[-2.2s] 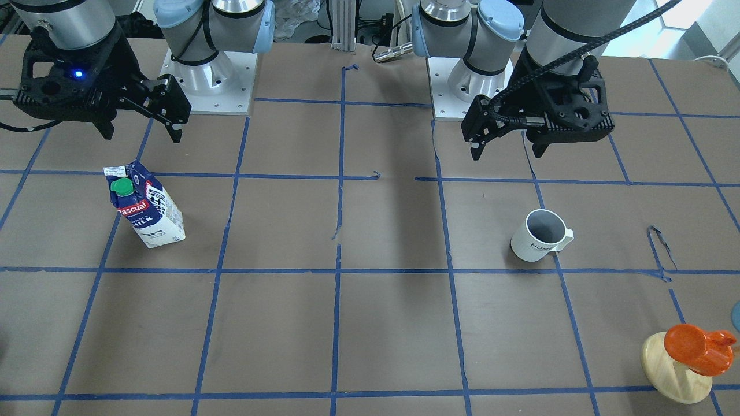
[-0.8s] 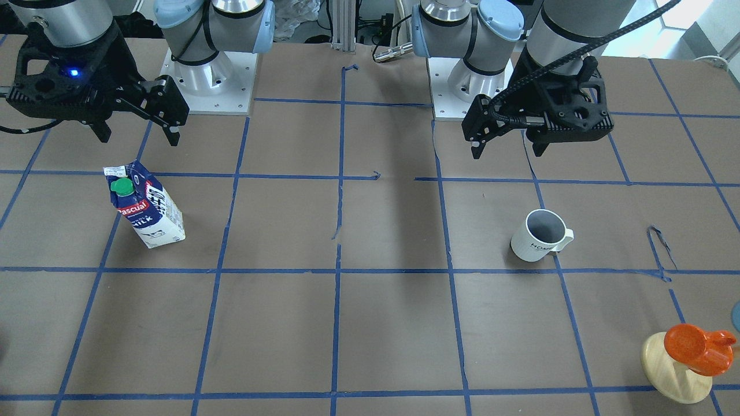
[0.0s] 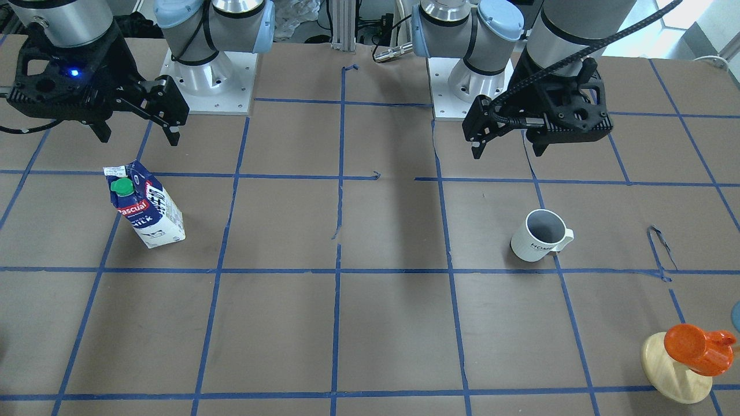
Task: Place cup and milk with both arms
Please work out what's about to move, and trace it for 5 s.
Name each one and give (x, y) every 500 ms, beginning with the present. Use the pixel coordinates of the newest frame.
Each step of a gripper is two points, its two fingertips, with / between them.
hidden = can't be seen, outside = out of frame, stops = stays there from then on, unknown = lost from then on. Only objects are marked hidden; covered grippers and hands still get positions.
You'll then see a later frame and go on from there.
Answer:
white mug: (540, 236) (540, 236) (540, 236) (540, 236) (540, 236) (540, 236) (539, 234) (520, 236) (487, 241) (454, 246) (417, 262)
robot's left gripper: (533, 151)/(478, 154) (533, 150)/(478, 153) (526, 156)/(474, 159) (521, 184)/(476, 186) (529, 212)/(490, 213) (535, 220)/(501, 221) (528, 224)/(518, 224) (528, 227)/(526, 228) (519, 233)/(517, 233) (452, 237)/(450, 237) (387, 259)/(385, 260)
robot's right gripper: (174, 143)/(112, 139) (172, 143)/(109, 138) (155, 148)/(94, 144) (122, 157)/(62, 157) (133, 180)/(78, 181) (134, 184)/(79, 186) (141, 186)/(88, 187) (155, 182)/(105, 185) (159, 177)/(111, 179) (153, 184)/(110, 186) (148, 189)/(112, 191)

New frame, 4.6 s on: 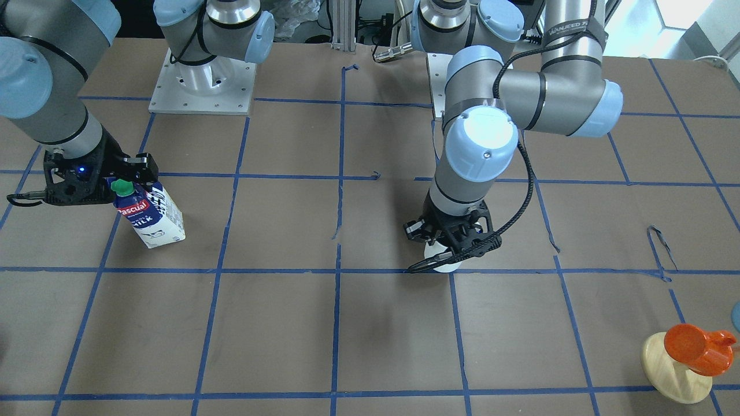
blue and white milk carton: (146, 207) (141, 211) (136, 215) (136, 223) (155, 247) (174, 271) (214, 293) (254, 307) (271, 307) (287, 306) (287, 306)
white mug: (446, 247) (408, 266) (370, 285) (340, 301) stops
robot's left gripper: (435, 239)/(433, 240) (378, 268)/(376, 269) (337, 306)/(335, 307) (322, 302)/(320, 302) (321, 290)/(300, 297) (383, 266)/(332, 279) (448, 215)/(392, 219) (507, 175)/(454, 178) (519, 172)/(466, 171) stops
robot's right gripper: (151, 186)/(110, 188) (146, 191)/(120, 192) (138, 193)/(118, 194) (124, 199)/(102, 200) (120, 213)/(97, 214) (152, 240)/(129, 241) (207, 280)/(184, 280) (251, 294)/(229, 292) (271, 296)/(250, 293) (284, 293)/(264, 290) (292, 293)/(259, 289)

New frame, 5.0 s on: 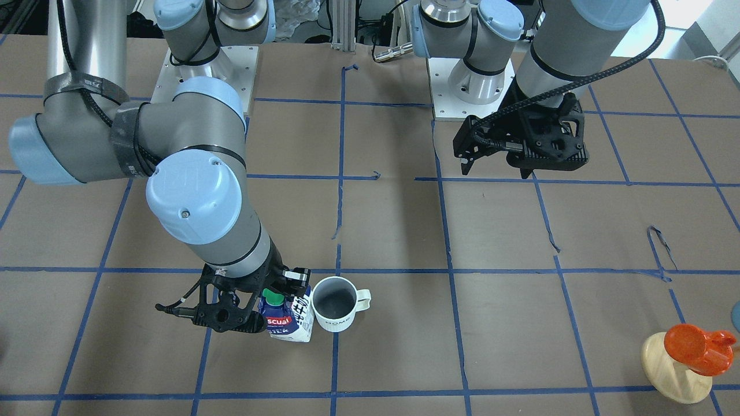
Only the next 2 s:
robot's right gripper: (292, 294)/(257, 289) (273, 284)/(220, 277) (196, 222)/(138, 215) (188, 178)/(130, 170) (189, 172)/(132, 164)

